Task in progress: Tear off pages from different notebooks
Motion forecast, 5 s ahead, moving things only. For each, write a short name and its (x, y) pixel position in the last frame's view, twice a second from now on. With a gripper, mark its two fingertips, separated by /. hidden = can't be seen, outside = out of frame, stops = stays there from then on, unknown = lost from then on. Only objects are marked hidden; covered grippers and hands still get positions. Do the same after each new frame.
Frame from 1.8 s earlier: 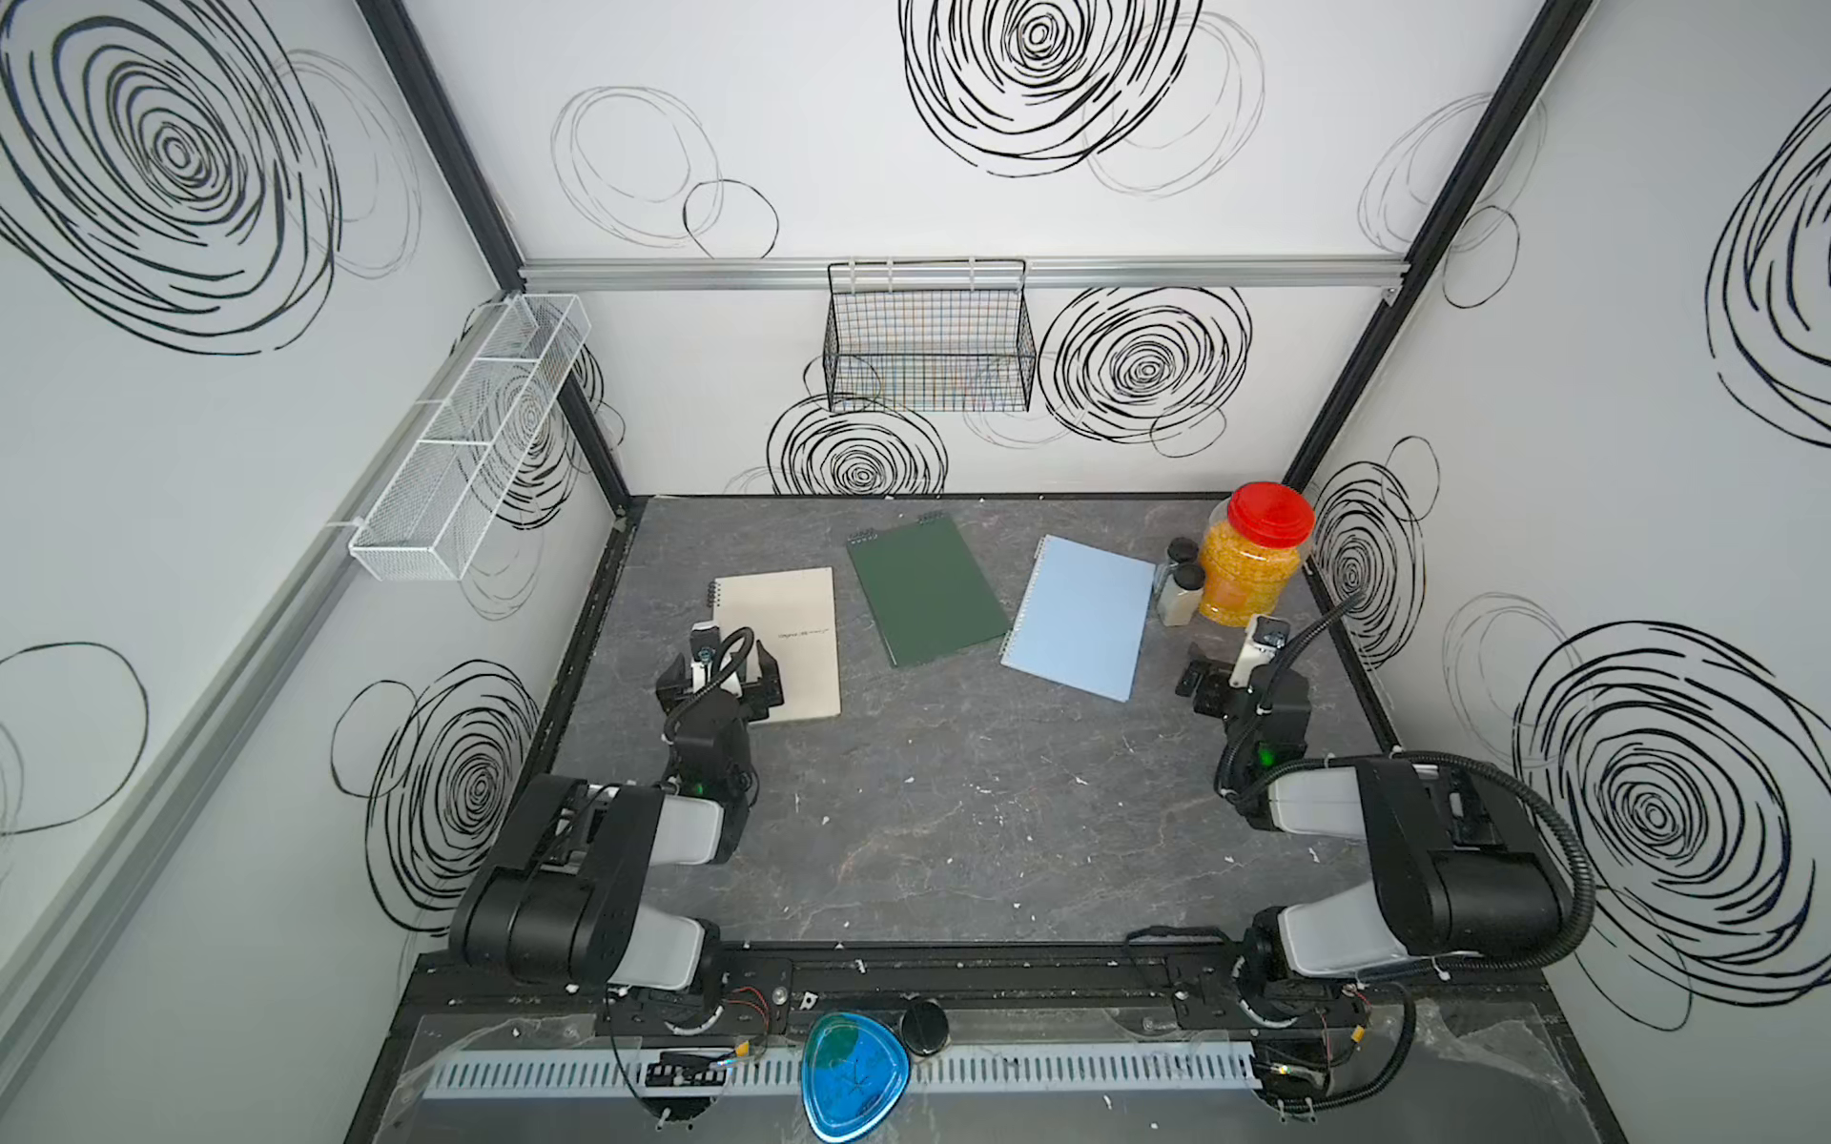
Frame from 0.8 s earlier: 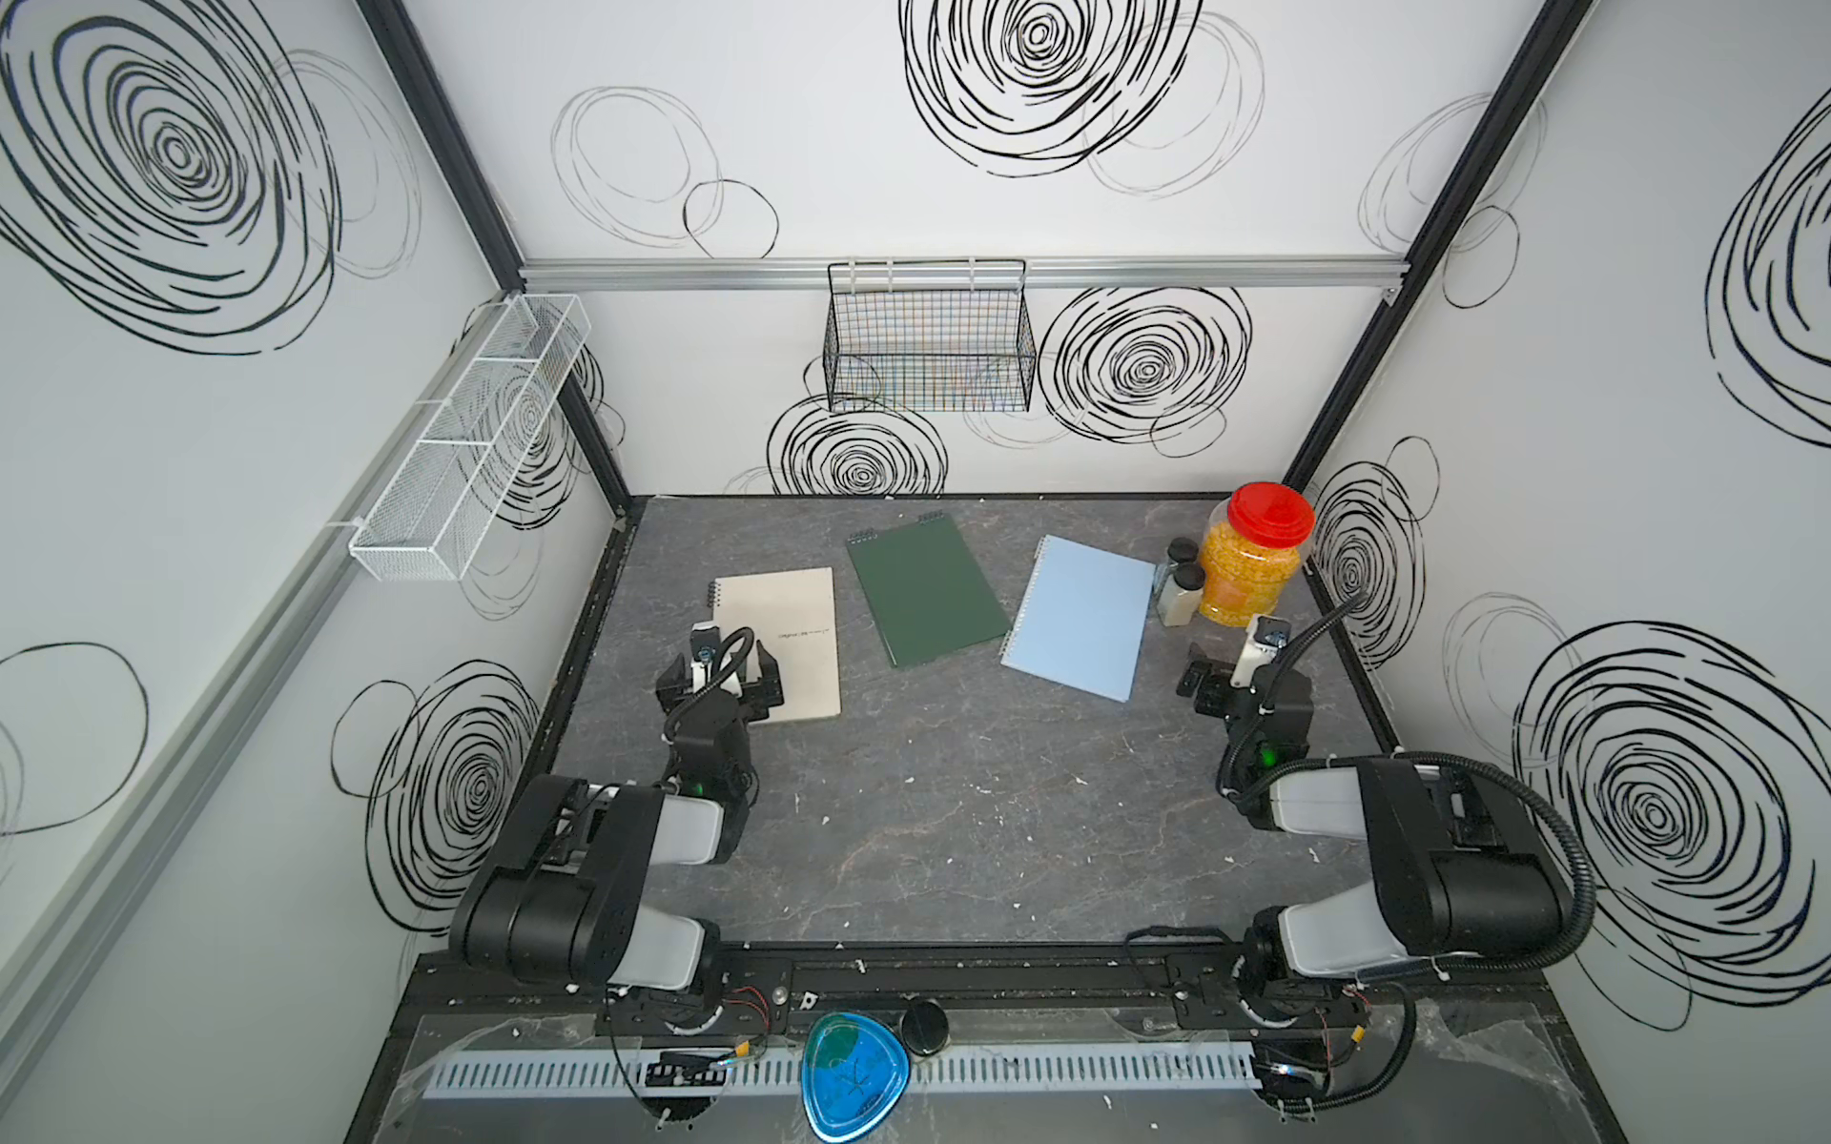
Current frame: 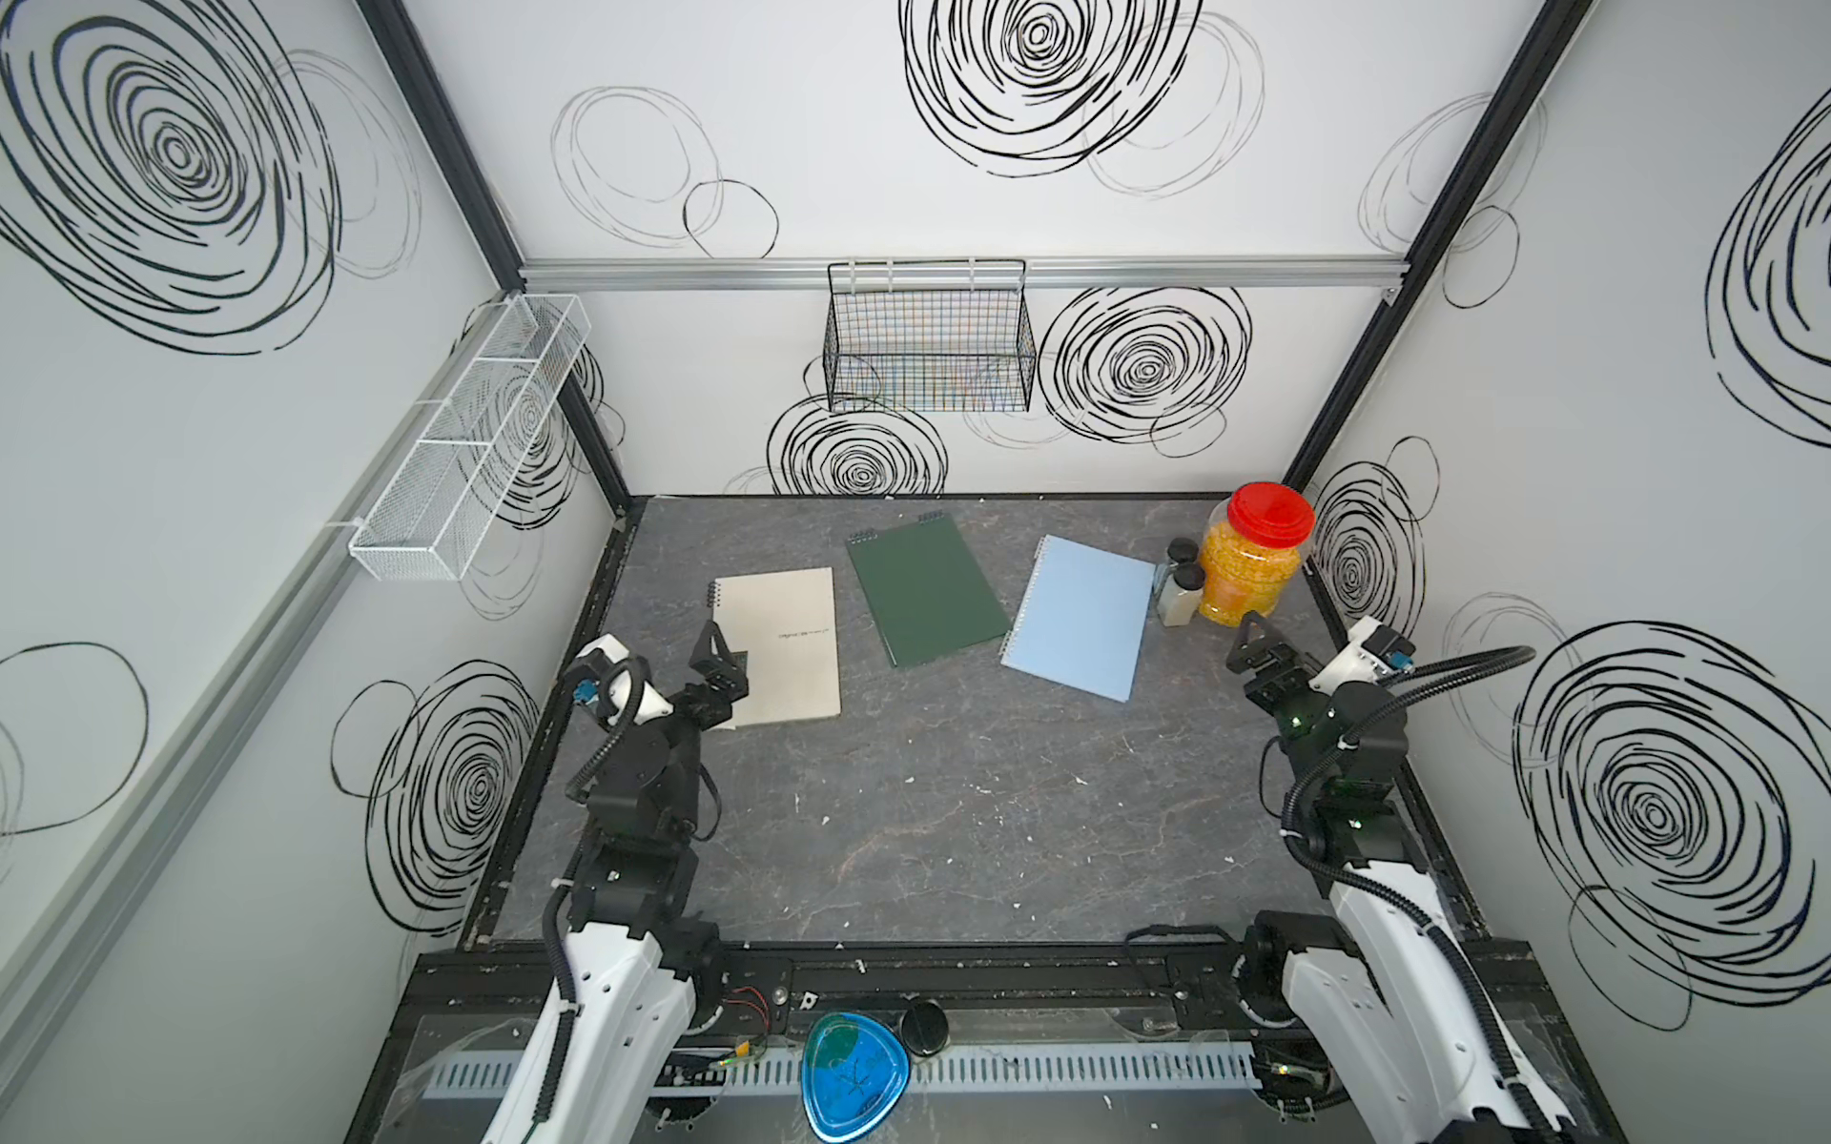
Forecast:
light blue spiral notebook: (1081, 615) (1081, 615) (1081, 615) (1081, 615) (1081, 615) (1080, 622) (1078, 640) (1076, 658) stops
robot's left gripper: (645, 658)/(712, 624) (720, 667)/(782, 637) (914, 612)/(976, 608) (1005, 612)/(1060, 618) (999, 620)/(1048, 622) (1012, 638)/(1058, 639) (1023, 657)/(1067, 658) (1015, 708)/(1061, 711) (974, 759)/(1025, 766) (955, 735)/(1013, 739) (998, 690)/(1052, 691)
robot's right gripper: (1247, 614)/(1299, 655) (1191, 650)/(1233, 697) (1164, 656)/(1204, 703) (1151, 668)/(1187, 717) (1143, 650)/(1174, 698) (1125, 645)/(1155, 690) (1114, 653)/(1145, 695) (1104, 687)/(1138, 728) (1115, 720)/(1155, 762) (1134, 720)/(1183, 761) (1126, 686)/(1170, 726)

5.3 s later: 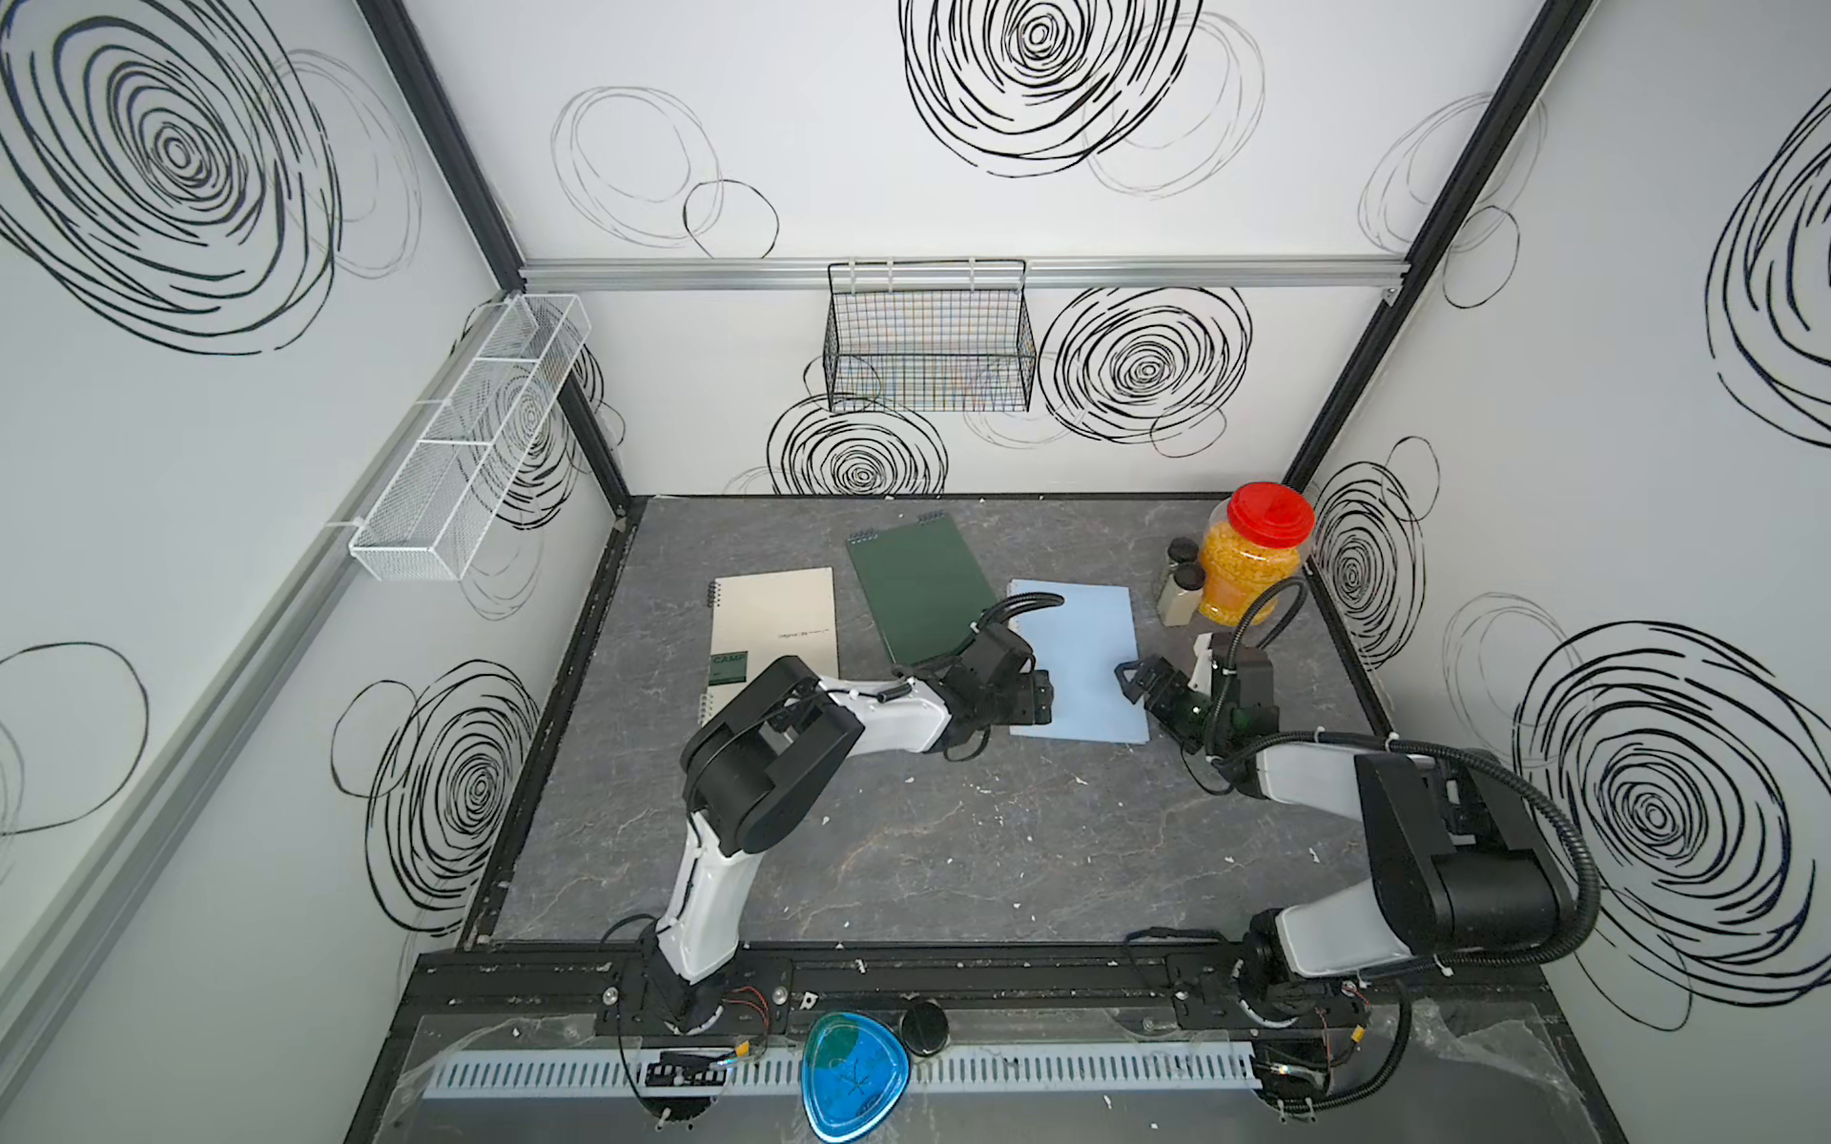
light blue spiral notebook: (1076, 658) (1078, 655) (1044, 695) (1023, 729) (1010, 744) (998, 758) stops
robot's left gripper: (1004, 695)/(1054, 695) (1020, 681)/(1068, 680) (976, 734)/(1027, 735) (955, 794)/(1009, 800) (907, 805)/(967, 807) (887, 769)/(950, 774) (882, 758)/(945, 762) (887, 771)/(950, 774) (892, 779)/(956, 783) (927, 775)/(985, 777) (934, 775)/(991, 778)
robot's right gripper: (1117, 670)/(1156, 707) (1104, 664)/(1142, 697) (1060, 710)/(1104, 739) (1039, 759)/(1089, 786) (1026, 775)/(1080, 803) (1048, 766)/(1104, 794) (1043, 762)/(1097, 784) (1037, 770)/(1078, 785) stops

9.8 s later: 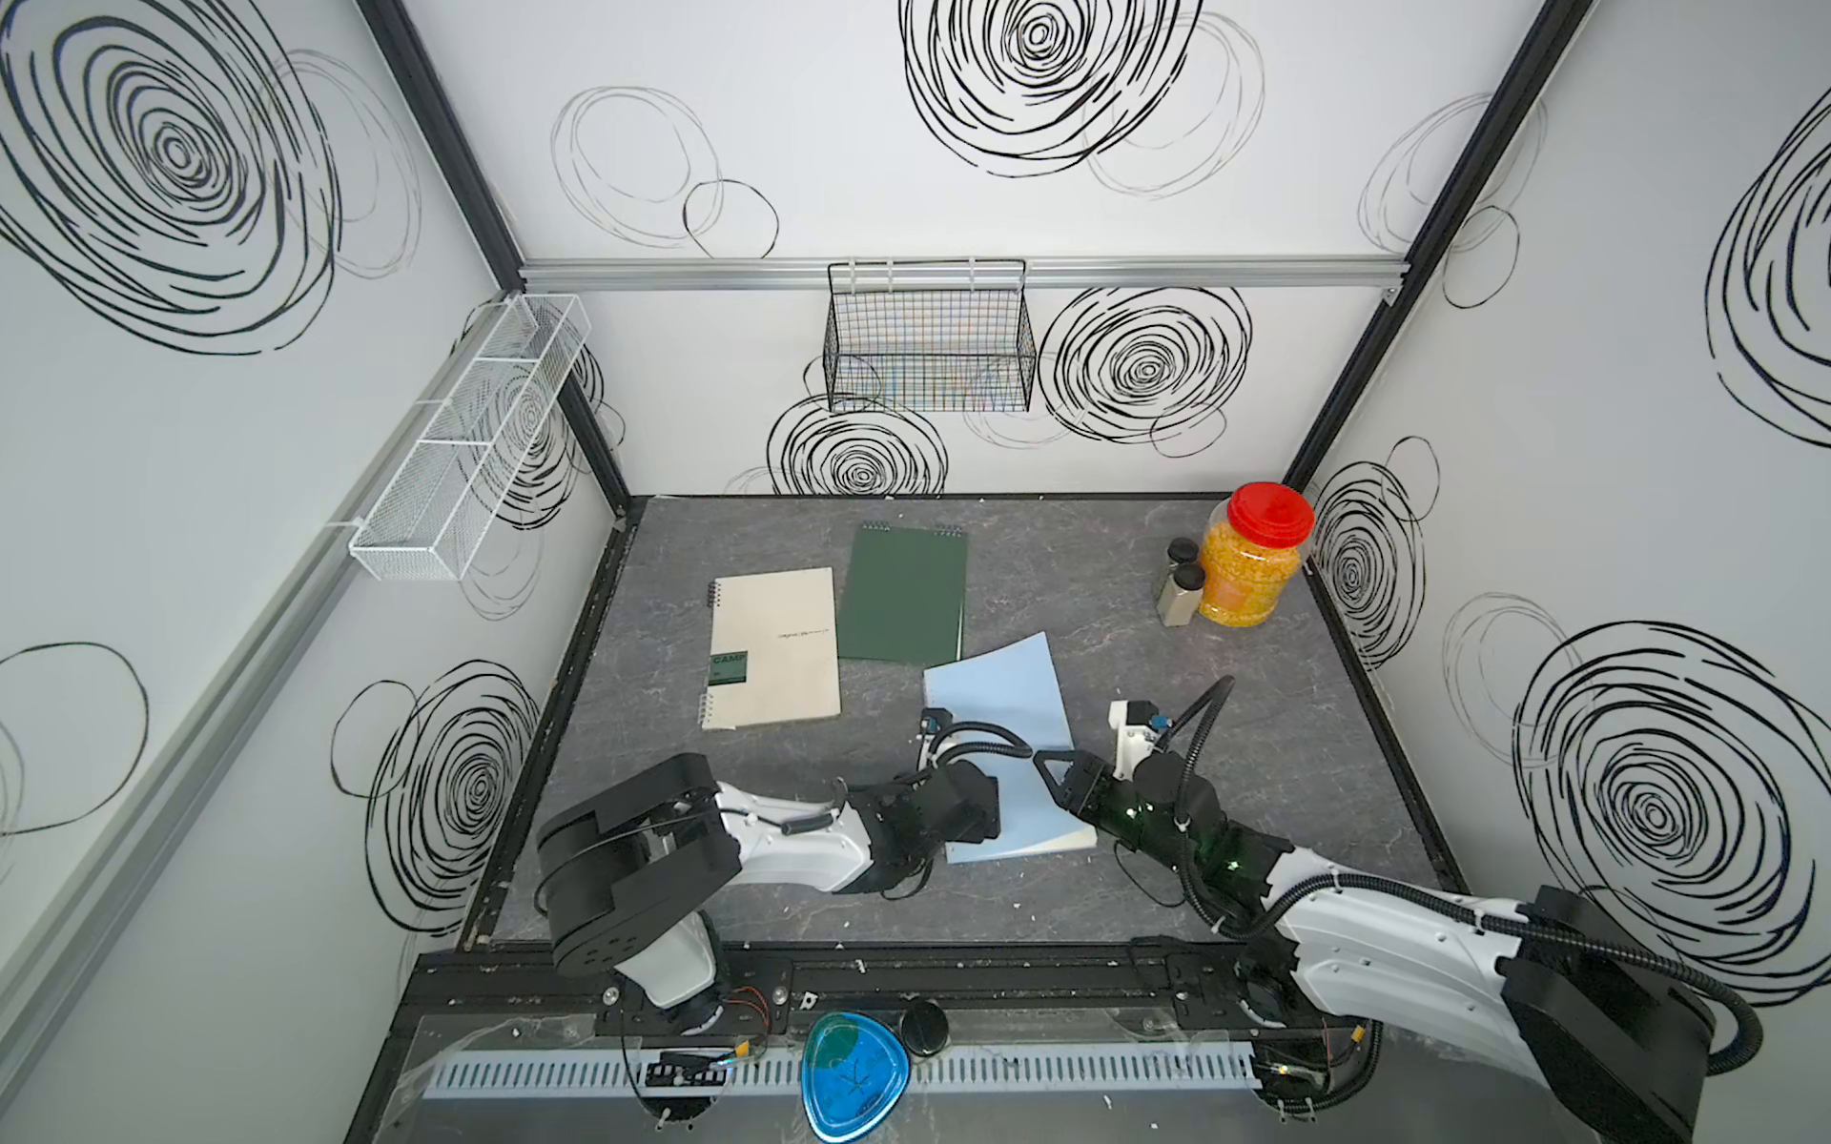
robot's left gripper: (940, 784)/(998, 788) (914, 751)/(978, 751) (906, 681)/(976, 678) (932, 668)/(1002, 670) (950, 660)/(1018, 663) (950, 664)/(992, 667) (942, 661)/(982, 663) (938, 661)/(973, 662) (949, 665)/(951, 665) (938, 651)/(940, 651) (931, 652)/(932, 652)
robot's right gripper: (1034, 758)/(1052, 768) (1029, 744)/(1047, 751) (1011, 750)/(1029, 751) (990, 757)/(1009, 752) (974, 764)/(992, 754) (957, 773)/(975, 760) (948, 776)/(966, 761) (941, 780)/(959, 765) (940, 779)/(959, 759) (990, 752)/(1018, 738) (1059, 712)/(1101, 719)

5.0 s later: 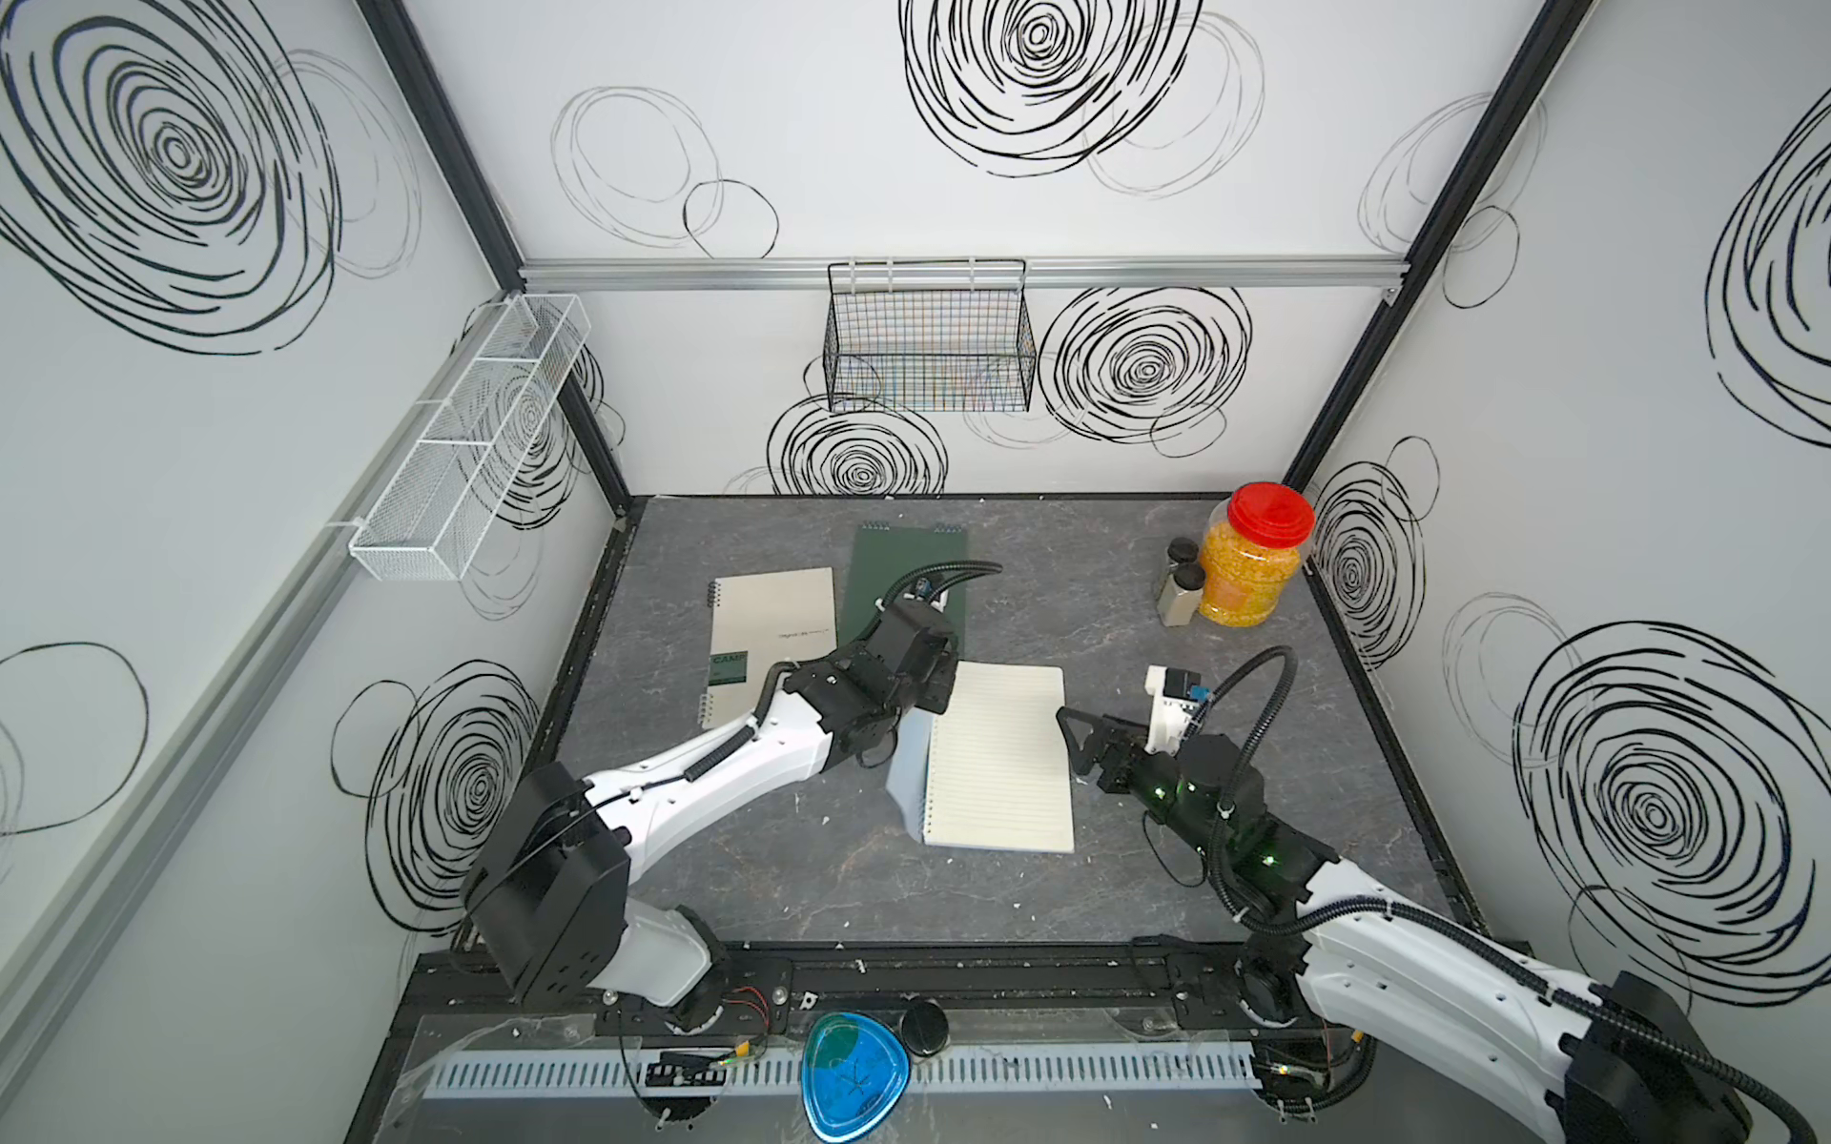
robot's left gripper: (931, 652)/(932, 652) (934, 662)/(934, 662) (934, 664)/(935, 665) (934, 666)/(935, 666) (937, 667)/(938, 668) (952, 658)/(953, 658) (981, 655)/(982, 655) (989, 678)/(990, 678) stops
robot's right gripper: (1059, 713)/(1101, 719) (1070, 724)/(1124, 736) (1089, 754)/(1132, 769) (1084, 762)/(1119, 772) (1053, 789)/(1087, 793) (1047, 794)/(1082, 798) (1043, 787)/(1077, 789) (1037, 796)/(1070, 796) (1022, 791)/(1054, 790) stops

